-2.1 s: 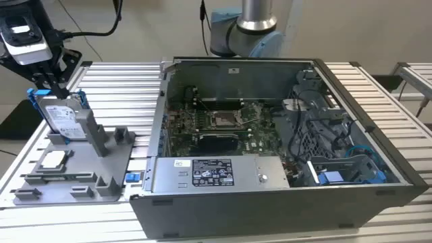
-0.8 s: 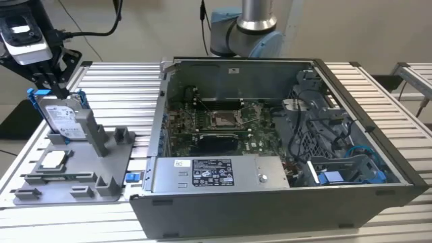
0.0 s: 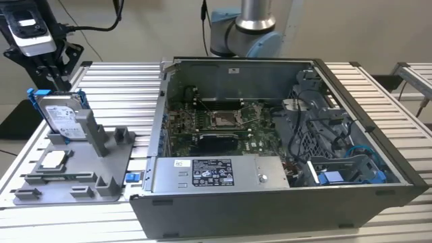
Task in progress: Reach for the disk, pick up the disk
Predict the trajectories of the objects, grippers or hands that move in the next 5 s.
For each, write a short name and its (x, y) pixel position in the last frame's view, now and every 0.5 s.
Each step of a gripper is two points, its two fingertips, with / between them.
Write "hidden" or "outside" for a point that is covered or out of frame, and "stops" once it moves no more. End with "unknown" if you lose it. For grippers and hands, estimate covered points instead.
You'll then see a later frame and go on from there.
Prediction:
gripper: (67, 91)/(67, 91) (64, 86)/(64, 86) (55, 84)/(55, 84) (46, 84)/(46, 84) (44, 85)/(44, 85) stops

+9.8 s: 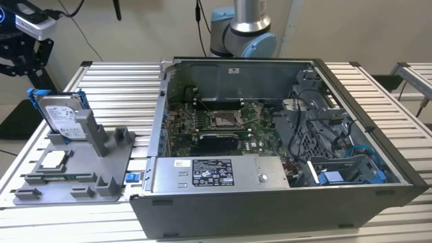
gripper: (39, 87)/(39, 87) (39, 88)/(39, 88) (39, 88)/(39, 88) (39, 88)/(39, 88) (39, 89)/(39, 89) (39, 89)/(39, 89) (39, 90)/(39, 90) (39, 90)/(39, 90) (50, 72)/(23, 96) (51, 74)/(26, 97) (53, 77)/(29, 100)

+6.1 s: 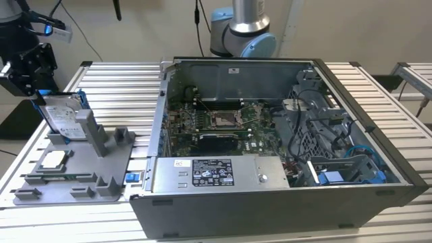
gripper: (57, 84)/(36, 107) (57, 85)/(38, 109) (58, 86)/(38, 109) (58, 88)/(38, 111) (59, 91)/(40, 115) (60, 94)/(42, 118) (62, 97)/(44, 120) (63, 99)/(45, 123) (63, 101)/(47, 125) stops

